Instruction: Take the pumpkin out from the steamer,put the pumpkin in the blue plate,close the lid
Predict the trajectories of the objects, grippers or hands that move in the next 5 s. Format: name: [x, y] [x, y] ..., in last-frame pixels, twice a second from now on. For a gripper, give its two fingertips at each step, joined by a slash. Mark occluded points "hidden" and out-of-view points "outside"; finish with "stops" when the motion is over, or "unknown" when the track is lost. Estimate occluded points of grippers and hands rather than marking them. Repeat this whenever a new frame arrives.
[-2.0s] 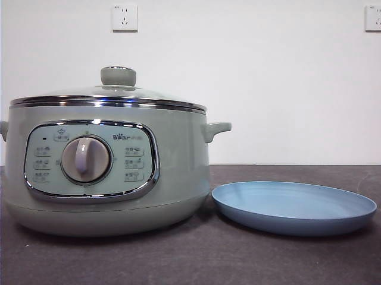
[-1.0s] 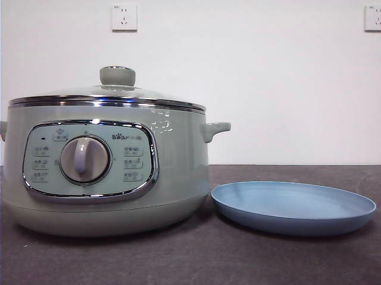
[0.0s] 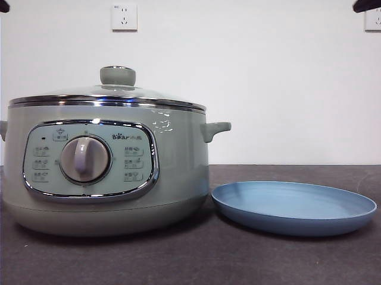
glass steamer lid: [108, 92] [108, 92] [108, 92] [108, 92] [108, 92] [108, 92] [107, 91] [90, 49] hidden hidden hidden
left gripper: [7, 11]/[9, 7] [28, 12]/[41, 0] [57, 34]/[87, 10] [96, 57]/[132, 39] [105, 83]/[141, 70] [106, 86]/[142, 76] [105, 83]/[135, 77] outside outside outside outside
right gripper: [353, 7]/[355, 11] [338, 2]/[365, 26] [331, 0]/[370, 37] [326, 0]/[367, 39] [326, 0]/[368, 41] [326, 0]/[368, 41] [326, 0]/[368, 41] [321, 0]/[361, 34] [259, 0]/[297, 15] [158, 20]/[205, 46] [87, 84]/[140, 105]

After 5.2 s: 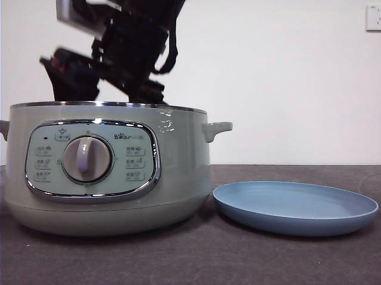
glass steamer lid: hidden hidden [63, 0] [61, 1] [63, 2] [64, 2] [77, 25] [92, 53] [111, 89] [111, 93] [111, 93]
orange pumpkin: hidden [127, 100] [228, 68] [300, 114] [293, 175] [293, 190] stops
left gripper: outside outside outside outside outside outside outside [88, 32]/[119, 31] [108, 80]/[137, 78] [107, 84]/[136, 81] [104, 68]/[138, 61]
right gripper: [67, 129]/[121, 143] [92, 111]/[141, 111] [199, 61]/[252, 55] [269, 109]/[324, 100] [263, 169]/[314, 161] [260, 186]/[319, 181] [267, 104]/[326, 110] [276, 11]/[333, 31] [282, 9]/[339, 27] stops

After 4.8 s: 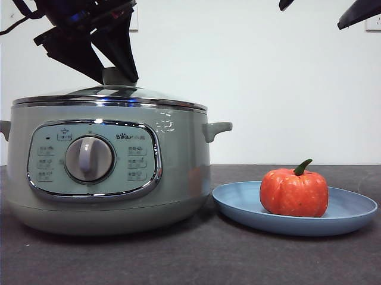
left gripper: [107, 84]/[136, 81] [100, 48]/[139, 35] [66, 5]/[96, 1] [24, 20]/[35, 15] [12, 32]/[16, 27] outside outside outside outside outside outside
right gripper: [282, 9]/[339, 27] [282, 10]/[339, 28] [308, 33]/[345, 42] [330, 29]/[342, 35] [338, 31]/[341, 36] stops

